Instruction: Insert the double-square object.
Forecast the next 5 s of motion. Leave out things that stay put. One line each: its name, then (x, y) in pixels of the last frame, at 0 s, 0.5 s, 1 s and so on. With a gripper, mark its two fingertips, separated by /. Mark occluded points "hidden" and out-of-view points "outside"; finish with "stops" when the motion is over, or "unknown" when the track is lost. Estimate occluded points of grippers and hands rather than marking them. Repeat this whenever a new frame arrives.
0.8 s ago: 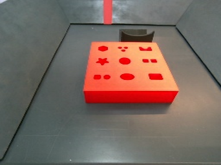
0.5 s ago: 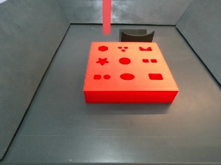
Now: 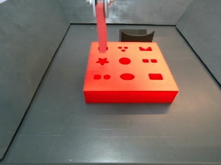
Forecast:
red double-square peg: (102, 27) (105, 30) (114, 31) (127, 32) (135, 36) (143, 38) (150, 40) (156, 42) (155, 43) (154, 43) (153, 44)
gripper: (109, 16)/(93, 17) (110, 21)/(95, 20) (121, 22)/(108, 20) (134, 23)/(122, 20) (142, 31)/(132, 26) (149, 34)/(139, 28) (155, 35)/(148, 29) (161, 38)/(156, 32) (160, 39)/(156, 33) (158, 38)/(155, 32) (157, 39)/(154, 33)

